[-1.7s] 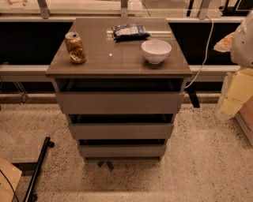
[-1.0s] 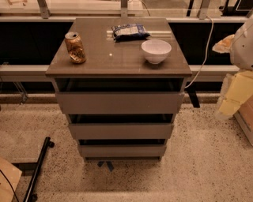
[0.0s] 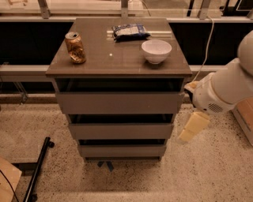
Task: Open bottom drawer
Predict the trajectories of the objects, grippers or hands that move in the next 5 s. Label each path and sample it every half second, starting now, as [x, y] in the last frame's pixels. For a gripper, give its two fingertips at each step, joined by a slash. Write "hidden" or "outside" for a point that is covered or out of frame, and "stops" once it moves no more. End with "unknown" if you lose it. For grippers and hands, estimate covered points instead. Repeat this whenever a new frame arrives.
robot gripper with yellow fingers: [180, 142]/[185, 87] [180, 142]/[185, 87] [168, 142]/[181, 89] [156, 142]/[170, 96] [151, 145]/[167, 102] [149, 149]/[166, 108] [145, 155]/[164, 118] [143, 157]/[161, 122] [142, 160]/[161, 126] [141, 163]/[158, 130] [140, 163]/[153, 132]

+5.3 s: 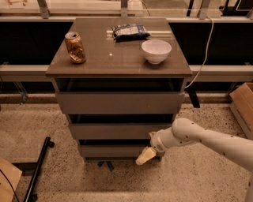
robot gripper with yellow fingers: [138, 163]/[150, 134] [138, 162]/[150, 133] [140, 164]/[152, 136] [143, 163]/[154, 136] [145, 162]/[156, 136] [145, 162]/[157, 138] [144, 166]/[155, 144] [144, 164]/[156, 143] [144, 161]/[156, 142] [144, 158]/[156, 141] [144, 156]/[157, 140]

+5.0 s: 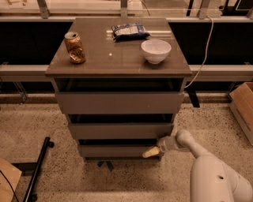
gray drawer: [122, 135] [122, 135] [122, 135] [122, 137] [122, 142] [122, 142] [122, 142] [122, 143] [122, 143] [122, 147] [122, 148]
robot gripper with yellow fingers: [144, 156]/[157, 140] [142, 156]/[153, 141] [142, 153]/[150, 142] [144, 151]/[148, 145] [144, 152]/[148, 148] [144, 152]/[148, 149] [144, 153]/[148, 149] [141, 160]/[147, 151] [141, 163]/[150, 151] [143, 165]/[150, 156] [144, 166]/[149, 158]

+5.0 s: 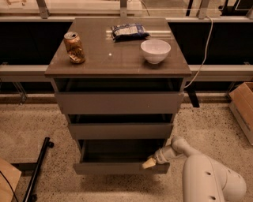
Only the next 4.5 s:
gray drawer: [122, 148] [122, 149] [122, 149] [122, 151] [122, 155] [122, 158] [122, 161] [122, 161] [123, 161] [122, 165]
robot gripper with yellow fingers: [144, 166]/[149, 158] [142, 167]/[149, 158] [140, 168]/[149, 157] [143, 174]/[151, 162] [145, 176]/[153, 165] [148, 181]/[156, 169] [148, 181]/[156, 170] [147, 185]/[156, 172] [146, 193]/[156, 177] [150, 194]/[156, 180]

